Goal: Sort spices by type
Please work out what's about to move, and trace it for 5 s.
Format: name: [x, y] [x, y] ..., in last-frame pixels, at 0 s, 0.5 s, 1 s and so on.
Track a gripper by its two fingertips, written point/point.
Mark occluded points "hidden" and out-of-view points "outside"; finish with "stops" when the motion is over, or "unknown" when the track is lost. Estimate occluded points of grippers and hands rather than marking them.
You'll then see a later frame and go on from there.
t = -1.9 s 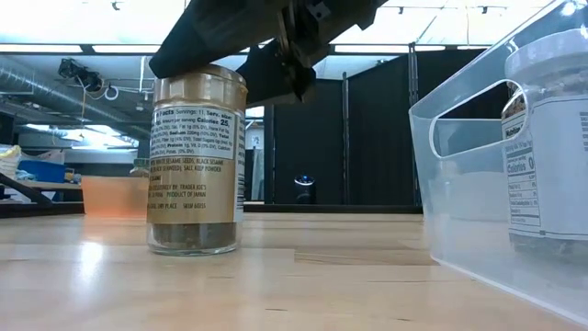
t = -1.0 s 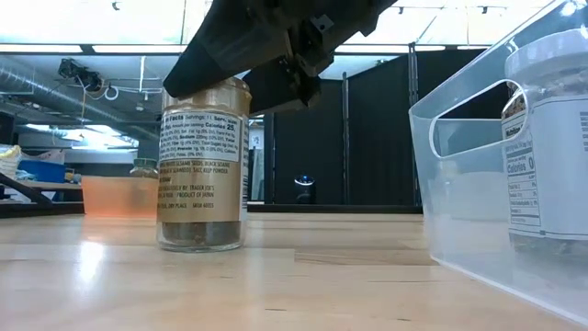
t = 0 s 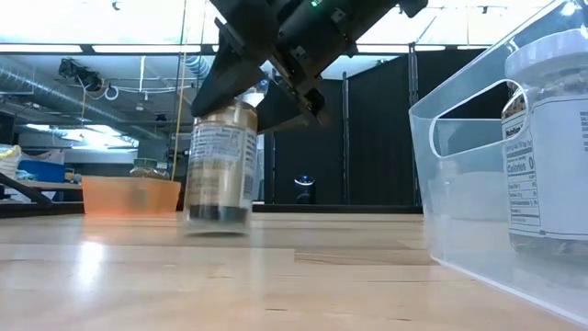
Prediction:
spice jar with gold label and lid: [221, 165] [238, 129] [277, 111] [322, 96] [382, 69] [443, 100] [464, 135] hidden hidden hidden hidden
robot's right gripper: [201, 114]/[238, 137] [217, 86]/[246, 108] [260, 72]/[282, 86] [302, 70]/[320, 79] [366, 46]/[380, 55] [429, 67]/[446, 74] [453, 116]/[477, 118] [453, 141]/[479, 143] [461, 164]/[490, 167] [448, 157]/[476, 162] [431, 83]/[451, 92]

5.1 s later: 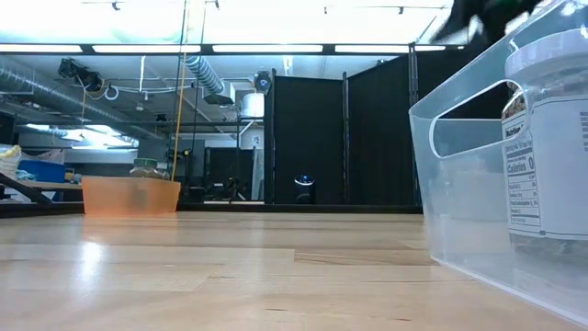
robot's right gripper: [430, 51]/[447, 65] outside outside outside outside outside outside outside outside outside outside

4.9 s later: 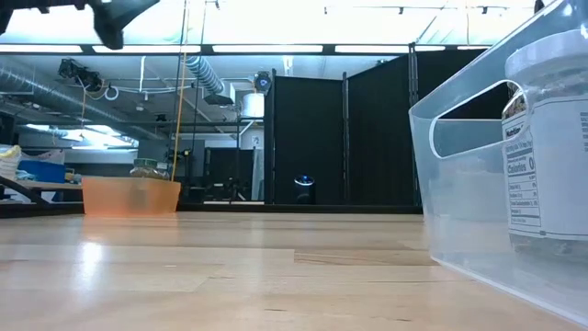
robot's left gripper: outside [136, 7]/outside [149, 66]/[126, 20] [149, 76]/[127, 32] [133, 26]/outside [113, 32]/outside [116, 46]/[42, 10] [127, 42]/[64, 10] [130, 37]/[68, 1] [144, 41]/[96, 11] [155, 57]/[118, 30]
robot's right gripper: outside/[546, 0] outside/[525, 7] outside/[517, 17] outside/[505, 32] outside/[563, 1] outside/[572, 14] outside outside [551, 27]/[486, 65] [517, 43]/[470, 75] [503, 54]/[463, 82]

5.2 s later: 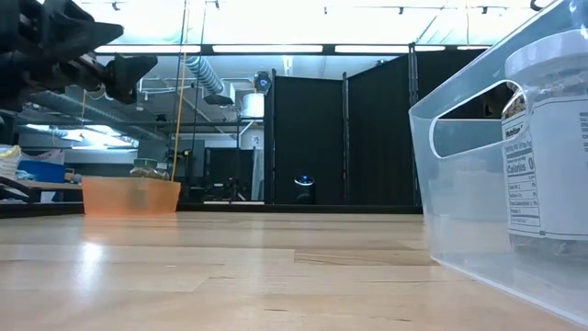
robot's left gripper: [155, 57]/[119, 28] [164, 67]/[151, 40] [159, 52]/[137, 20] [157, 49]/[133, 15] stops
robot's right gripper: [502, 54]/[464, 82] [514, 46]/[468, 77] [516, 45]/[469, 76] [529, 38]/[474, 71] stops

